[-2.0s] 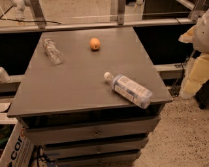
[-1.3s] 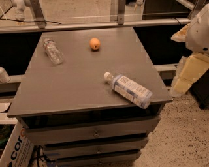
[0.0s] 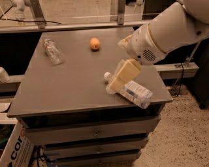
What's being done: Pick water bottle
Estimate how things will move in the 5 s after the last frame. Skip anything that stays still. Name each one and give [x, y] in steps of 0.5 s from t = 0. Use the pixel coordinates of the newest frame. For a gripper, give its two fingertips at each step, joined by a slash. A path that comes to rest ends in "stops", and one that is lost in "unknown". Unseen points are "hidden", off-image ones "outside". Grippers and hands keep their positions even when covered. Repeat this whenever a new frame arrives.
robot gripper: [110, 91]/[119, 44] [110, 91]/[120, 44] [102, 87]/[115, 42] [87, 78]/[103, 39] [72, 75]/[90, 39] [59, 75]/[79, 42] [52, 77]/[72, 47] [51, 76]/[72, 47] [51, 73]/[74, 46] [50, 70]/[76, 46] [47, 68]/[73, 46]

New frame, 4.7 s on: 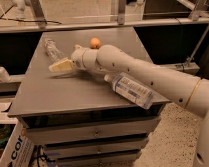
clear plastic water bottle: [54, 52] [54, 52] [54, 52] [53, 51] [51, 51] [50, 51] [51, 50] [55, 48] [60, 48] [63, 48] [67, 49]
robot gripper: [50, 69]/[76, 46] [45, 68]/[71, 45] [40, 67]/[67, 44] [38, 66]/[62, 45] [41, 64]/[60, 48] [44, 63]/[57, 52] [48, 60]/[59, 51] [52, 58]/[63, 48] [57, 58]/[68, 48] [62, 60]/[72, 48] [66, 61]/[76, 49]

